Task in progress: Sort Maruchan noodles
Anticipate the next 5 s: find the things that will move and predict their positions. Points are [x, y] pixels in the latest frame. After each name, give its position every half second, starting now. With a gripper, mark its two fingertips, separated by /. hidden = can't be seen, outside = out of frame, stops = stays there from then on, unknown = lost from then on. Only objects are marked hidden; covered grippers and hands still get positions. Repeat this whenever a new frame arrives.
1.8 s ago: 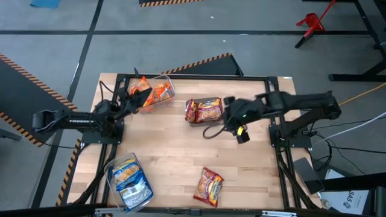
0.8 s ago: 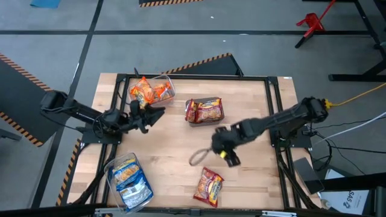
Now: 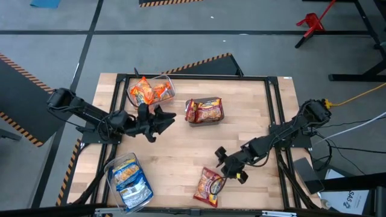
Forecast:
red Maruchan noodle packet: [209, 187] [209, 187] [209, 187] [209, 187] [209, 187] [208, 187] [207, 187] [207, 186] [205, 180] [203, 176] [202, 170]
robot's left gripper: [176, 114]/[174, 119] [175, 111]/[174, 116] [175, 111]/[174, 115] [174, 107]/[174, 111] [175, 103]/[175, 107] [178, 106]/[177, 111] [179, 114]/[178, 120] [179, 115]/[178, 120] stops
robot's right gripper: [224, 176]/[218, 168] [220, 177]/[214, 170] [218, 183]/[209, 176] [219, 183]/[208, 175] [217, 187]/[206, 177] [214, 192]/[203, 181] [216, 202]/[206, 189] [215, 198]/[205, 187] [206, 184]/[201, 176] [202, 181]/[200, 178] [200, 177]/[199, 176]

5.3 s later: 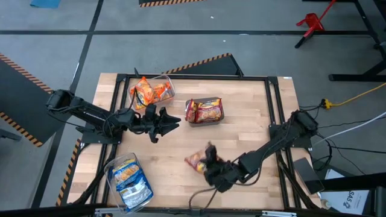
red Maruchan noodle packet: [203, 159] [201, 133] [202, 131] [202, 130] [203, 129] [199, 129] [196, 128] [194, 125] [193, 126] [192, 126] [191, 121]
robot's left gripper: [181, 120]/[179, 125] [181, 119]/[179, 124] [182, 122]/[179, 125] [184, 122]/[183, 124] [186, 121]/[185, 122] [186, 125]/[185, 125] [186, 127]/[184, 128] [185, 131]/[184, 131] [185, 133]/[183, 134] [184, 134]/[184, 134] [186, 120]/[186, 121]
robot's right gripper: [200, 164]/[200, 163] [200, 137]/[200, 135] [202, 130]/[202, 128] [203, 130]/[203, 129] [201, 135]/[201, 133] [198, 137]/[198, 136] [193, 136]/[193, 135] [190, 132]/[189, 131] [188, 132]/[187, 131] [187, 132]/[187, 131] [194, 137]/[192, 130]

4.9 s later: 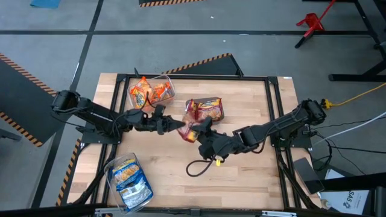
red Maruchan noodle packet: [191, 124] [190, 108] [195, 106] [202, 106] stops
robot's left gripper: [186, 124]/[185, 124] [185, 102]/[185, 102] [209, 99]/[209, 100] [199, 105]/[199, 105] [199, 110]/[201, 112] [193, 105]/[195, 107] [172, 102]/[168, 108] [159, 97]/[156, 103] [152, 105]/[149, 110] [154, 107]/[150, 112] [157, 110]/[155, 115]
robot's right gripper: [192, 134]/[190, 128] [203, 143]/[202, 133] [210, 147]/[209, 136] [214, 152]/[213, 141] [215, 157]/[214, 146] [214, 158]/[213, 147] [216, 158]/[213, 146] [253, 111]/[252, 99] [268, 110]/[268, 100] [250, 118]/[250, 109] [243, 122]/[241, 115]

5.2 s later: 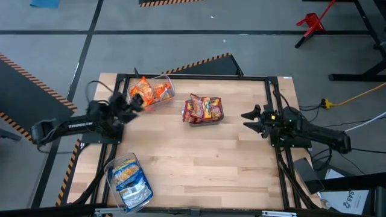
robot's left gripper: [147, 110]/[142, 115] [145, 93]/[143, 97] [152, 110]/[152, 115] [148, 124]/[145, 130] [152, 119]/[152, 125] stops
robot's right gripper: [243, 124]/[241, 117] [243, 121]/[241, 114] [243, 121]/[242, 114] [242, 121]/[241, 113] [241, 123]/[240, 115] [240, 116]/[241, 109] stops

